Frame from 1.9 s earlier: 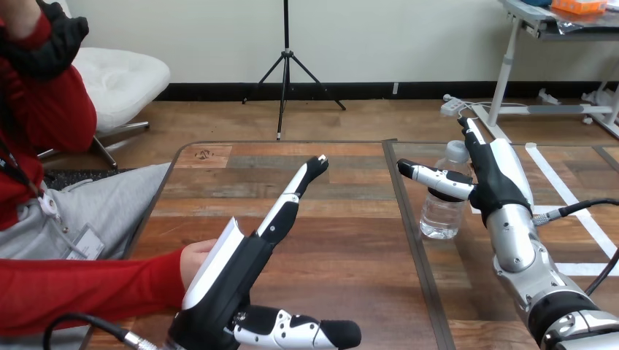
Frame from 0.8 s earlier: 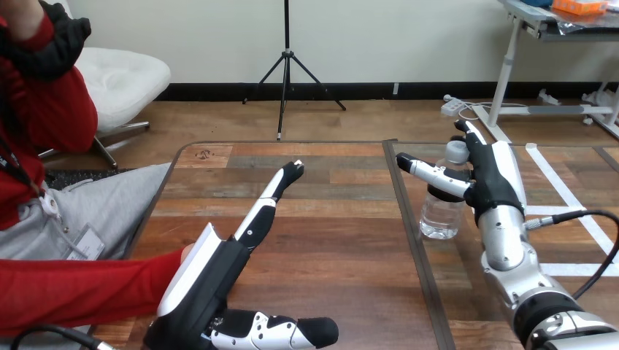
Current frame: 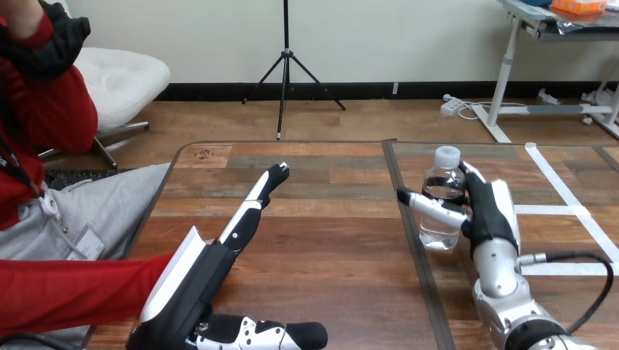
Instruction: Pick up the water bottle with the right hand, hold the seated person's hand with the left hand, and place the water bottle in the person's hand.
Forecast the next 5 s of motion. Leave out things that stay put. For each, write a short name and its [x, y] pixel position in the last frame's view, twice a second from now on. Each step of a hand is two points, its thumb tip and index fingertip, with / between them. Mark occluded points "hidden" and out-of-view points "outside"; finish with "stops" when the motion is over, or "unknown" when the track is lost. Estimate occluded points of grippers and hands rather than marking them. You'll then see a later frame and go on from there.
clear water bottle with white cap: [442, 201] [444, 204] [441, 203] [436, 204] [441, 211] [451, 217] [452, 217] [454, 218] [452, 218] [445, 219] [439, 219]
left robot hand: [326, 336]/[285, 167] [321, 334]/[280, 164] [313, 331]/[273, 161] [310, 332]/[269, 159] [310, 333]/[271, 159] [307, 330]/[272, 160] [303, 329]/[270, 160] [300, 327]/[266, 159] [297, 325]/[260, 159] stops
right robot hand: [399, 192]/[457, 164] [399, 203]/[455, 178] [395, 208]/[452, 181] [391, 215]/[445, 188] [395, 214]/[437, 191] [404, 204]/[435, 189] [408, 195]/[438, 182] [412, 186]/[440, 174] [412, 176]/[440, 162] [408, 167]/[436, 152] [402, 170]/[433, 151]
human hand, with black scrunchie on the right: outside outside outside outside [112, 2]/[120, 14] [230, 102]/[239, 120] [246, 132]/[249, 147] [259, 156]/[256, 169] stops

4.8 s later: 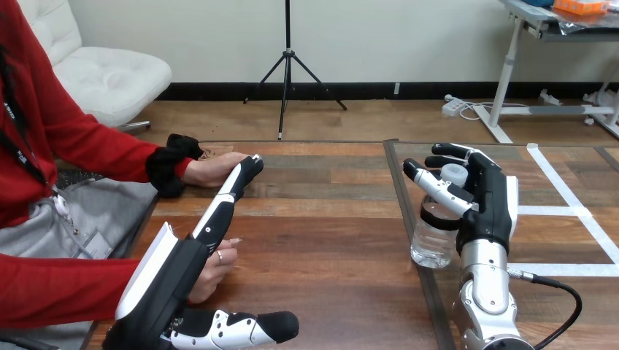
left robot hand: [297, 325]/[258, 159] [295, 325]/[257, 157] [294, 326]/[256, 157] [291, 327]/[255, 157] [288, 328]/[254, 157] [284, 327]/[251, 157] [284, 326]/[251, 156] [284, 324]/[252, 155] [285, 322]/[252, 153] [287, 319]/[252, 149] [290, 315]/[254, 150]
right robot hand: [405, 164]/[433, 149] [398, 178]/[432, 154] [390, 193]/[431, 162] [390, 199]/[435, 175] [391, 201]/[437, 185] [392, 208]/[434, 195] [400, 212]/[428, 202] [404, 215]/[424, 207] [404, 215]/[422, 208] [402, 215]/[420, 208] [397, 215]/[416, 207]

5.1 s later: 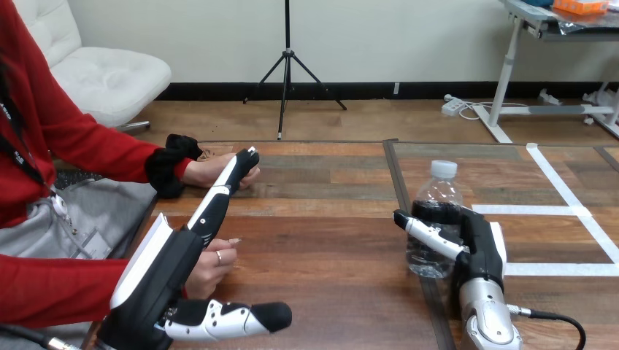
clear water bottle with white cap: [435, 220] [431, 206] [428, 190] [424, 175] [409, 177] [398, 179] [390, 179] [385, 177] [386, 173] [389, 169] [395, 166]
left robot hand: [290, 314]/[254, 151] [291, 310]/[248, 156] [266, 308]/[231, 157] [242, 306]/[215, 159] [229, 302]/[218, 154] [206, 300]/[208, 159] [187, 305]/[202, 179] [174, 313]/[198, 201] [166, 326]/[193, 220] [157, 338]/[185, 239] [150, 344]/[176, 247]
right robot hand: [396, 215]/[415, 207] [392, 201]/[409, 193] [386, 187]/[408, 178] [380, 172]/[406, 162] [365, 177]/[392, 164] [352, 182]/[381, 167] [342, 183]/[373, 165] [336, 183]/[368, 161] [335, 180]/[368, 159] [336, 175]/[371, 154] [340, 173]/[376, 151]

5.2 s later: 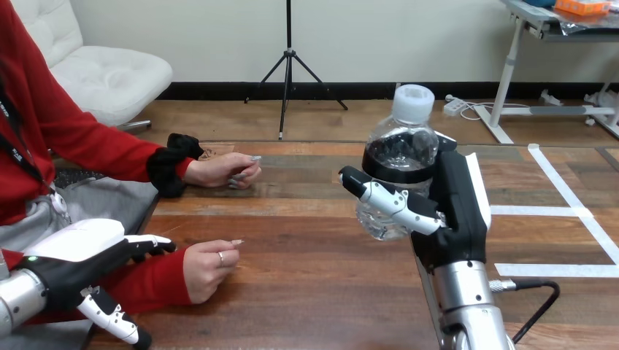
clear water bottle with white cap: [398, 165] [400, 169] [403, 171] [408, 169] [411, 171] [414, 170] [414, 169] [413, 168] [411, 169] [409, 170] [405, 171]
left robot hand: [148, 344]/[174, 248] [149, 340]/[176, 245] [156, 335]/[180, 242] [165, 330]/[187, 241] [173, 324]/[194, 240] [179, 321]/[200, 238] [182, 318]/[204, 239] [185, 315]/[207, 241] [187, 314]/[209, 241] [193, 312]/[213, 239] [202, 307]/[218, 234]
right robot hand: [342, 173]/[379, 150] [344, 177]/[382, 152] [345, 181]/[385, 153] [350, 179]/[391, 152] [353, 180]/[395, 153] [355, 180]/[398, 152] [354, 179]/[398, 151] [353, 179]/[398, 151] [352, 179]/[396, 151] [350, 179]/[394, 152] [346, 181]/[390, 154]
human hand, with ring on the left: [242, 242]/[238, 255] [242, 243]/[238, 256] [245, 246]/[240, 259] [252, 251]/[245, 264] [256, 255]/[249, 266] [258, 254]/[250, 266] [260, 255]/[253, 267] [262, 256]/[255, 267] [271, 255]/[264, 267] [283, 253]/[275, 265] [288, 250]/[281, 262]

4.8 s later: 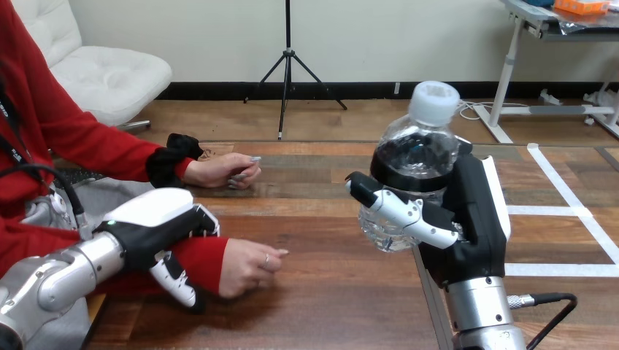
clear water bottle with white cap: [408, 170] [400, 173] [393, 176] [379, 180] [356, 188] [340, 197] [334, 203] [329, 206] [321, 212] [312, 220] [310, 224]
left robot hand: [200, 309]/[217, 236] [205, 304]/[220, 231] [209, 299]/[224, 226] [213, 297]/[228, 225] [215, 301]/[233, 227] [218, 307]/[239, 231] [221, 310]/[243, 234] [227, 314]/[249, 237] [233, 317]/[258, 240] [239, 314]/[264, 239] [242, 309]/[265, 241]
right robot hand: [348, 180]/[393, 153] [342, 182]/[385, 156] [336, 185]/[377, 159] [324, 189]/[364, 164] [303, 200]/[342, 170] [289, 211]/[325, 179] [281, 219]/[318, 184] [276, 224]/[314, 186] [268, 232]/[306, 190] [260, 243]/[297, 194] [258, 250]/[295, 198]
human hand, with ring on the left: [287, 252]/[280, 264] [289, 248]/[284, 259] [292, 243]/[288, 254] [294, 242]/[293, 254] [298, 247]/[298, 260] [303, 254]/[311, 275] [307, 261]/[324, 289] [312, 266]/[333, 297] [316, 273]/[342, 307] [321, 278]/[350, 316] [324, 278]/[351, 309]

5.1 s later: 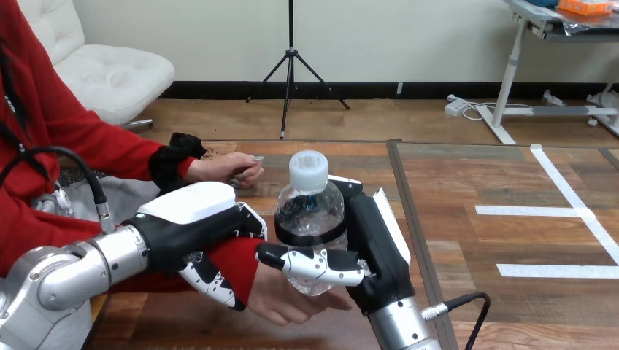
clear water bottle with white cap: [310, 225] [309, 234] [308, 238] [306, 242] [309, 240] [314, 239] [318, 237] [322, 236] stops
left robot hand: [243, 308]/[265, 242] [240, 310]/[262, 244] [239, 312]/[261, 244] [237, 316]/[262, 246] [237, 323]/[268, 248] [250, 322]/[279, 244] [258, 315]/[284, 238] [266, 309]/[289, 233] stops
right robot hand: [258, 251]/[295, 198] [257, 259]/[293, 205] [256, 265]/[291, 210] [254, 269]/[290, 213] [257, 266]/[292, 213] [261, 264]/[298, 212] [265, 262]/[301, 210] [269, 261]/[305, 209] stops
human hand, with ring on the left: [324, 277]/[351, 306] [319, 274]/[334, 293] [314, 270]/[322, 288] [311, 270]/[317, 288] [310, 271]/[315, 289] [304, 271]/[308, 290] [287, 275]/[289, 294] [271, 280]/[271, 297] [247, 276]/[246, 293] [225, 267]/[224, 284] [224, 263]/[221, 277]

